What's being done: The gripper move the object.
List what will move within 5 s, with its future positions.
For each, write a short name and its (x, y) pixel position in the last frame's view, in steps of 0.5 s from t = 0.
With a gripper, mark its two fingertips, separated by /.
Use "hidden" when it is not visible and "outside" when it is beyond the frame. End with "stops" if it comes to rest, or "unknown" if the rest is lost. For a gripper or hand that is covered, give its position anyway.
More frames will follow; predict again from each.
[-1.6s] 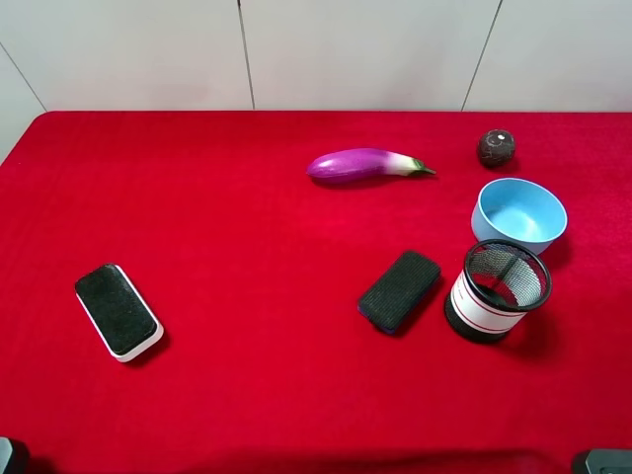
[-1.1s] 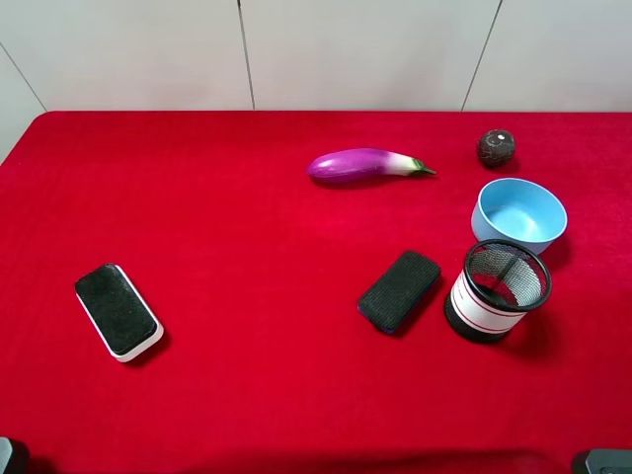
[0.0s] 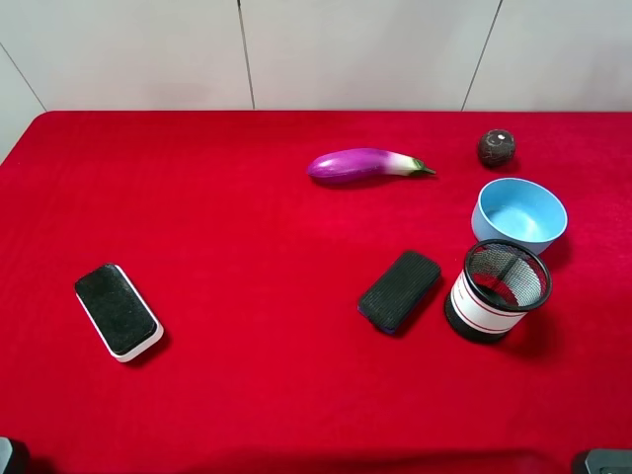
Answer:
dark round textured fruit: (496, 148) (496, 148) (496, 148) (496, 148) (496, 148) (496, 148) (496, 148) (496, 149) (496, 151) (504, 140) (506, 116)
black robot gripper: outside outside (506, 48)/(583, 43) (488, 93)/(556, 91) (474, 130)/(535, 129) (470, 138)/(529, 138) (465, 151)/(523, 151) (468, 161)/(515, 162) (475, 165)/(511, 165) (481, 155)/(519, 155) (482, 132)/(523, 132)

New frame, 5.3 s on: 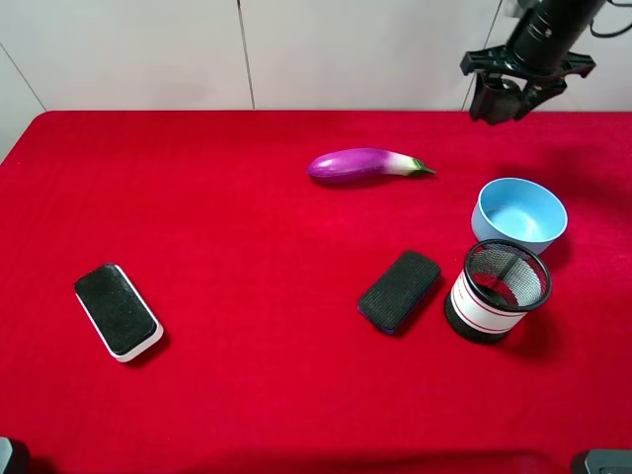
dark round textured fruit: (498, 104) (432, 92) (348, 120) (269, 152) (210, 190) (189, 214) (174, 244) (181, 262) stops
black robot gripper: (473, 119)/(516, 120) (408, 112)/(451, 106) (326, 145)/(367, 129) (249, 181)/(290, 157) (193, 223)/(234, 191) (174, 245)/(213, 215) (159, 274)/(196, 244) (168, 291)/(203, 261) (172, 293)/(205, 263) (166, 301)/(217, 257) (164, 274)/(221, 225)

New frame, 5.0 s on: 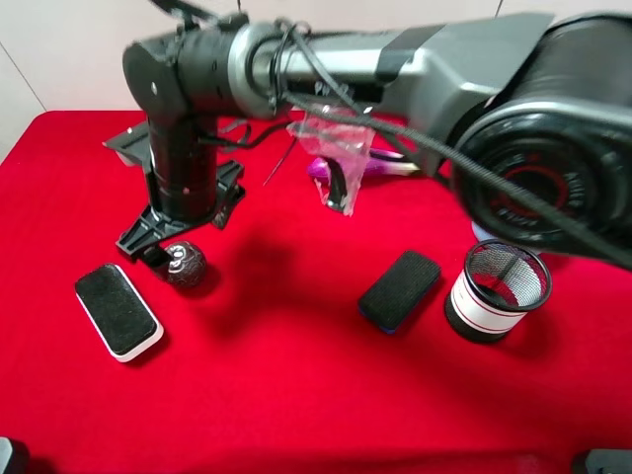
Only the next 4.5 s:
black robot gripper: (163, 276)/(220, 228) (172, 246)/(231, 192) (196, 189)/(260, 139) (249, 108)/(323, 62) (314, 118)/(390, 64) (389, 153)/(460, 86) outside outside outside outside

